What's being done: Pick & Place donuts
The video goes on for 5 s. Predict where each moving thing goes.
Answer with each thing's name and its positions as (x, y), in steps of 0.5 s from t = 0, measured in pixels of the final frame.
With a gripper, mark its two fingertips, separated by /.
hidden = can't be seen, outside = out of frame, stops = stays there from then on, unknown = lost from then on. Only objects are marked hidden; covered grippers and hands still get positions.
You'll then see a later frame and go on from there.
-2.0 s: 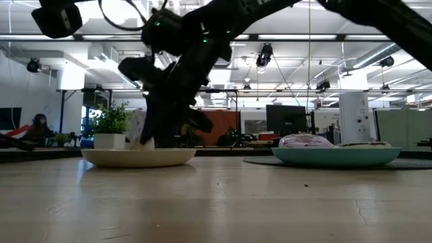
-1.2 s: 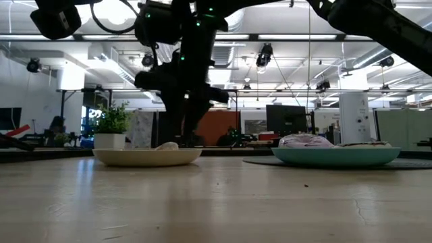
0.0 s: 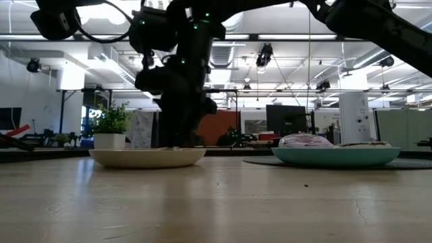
robot's left gripper: outside outside outside outside outside outside (105, 15)/(104, 5) (100, 27)/(98, 18) (98, 39)/(97, 30) stops
robot's right gripper: (170, 145)/(176, 145) (164, 138)/(169, 137) (161, 81)/(166, 86) (248, 65)/(251, 71) outside/(299, 6) (334, 18)/(327, 35) (352, 32)/(343, 49) (348, 63)/(340, 77) (350, 46)/(340, 61) (341, 53)/(334, 67) (340, 60)/(333, 73)

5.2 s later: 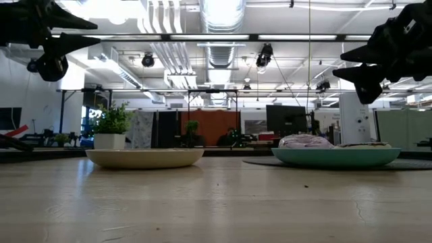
robot's left gripper: (98, 41)/(97, 32) (98, 42)/(97, 32) (98, 42)/(97, 32) (98, 42)/(97, 32) (97, 35)/(90, 27) (104, 65)/(99, 60) (100, 62)/(94, 57) stops
robot's right gripper: (339, 60)/(333, 73) (349, 57)/(337, 64) stops

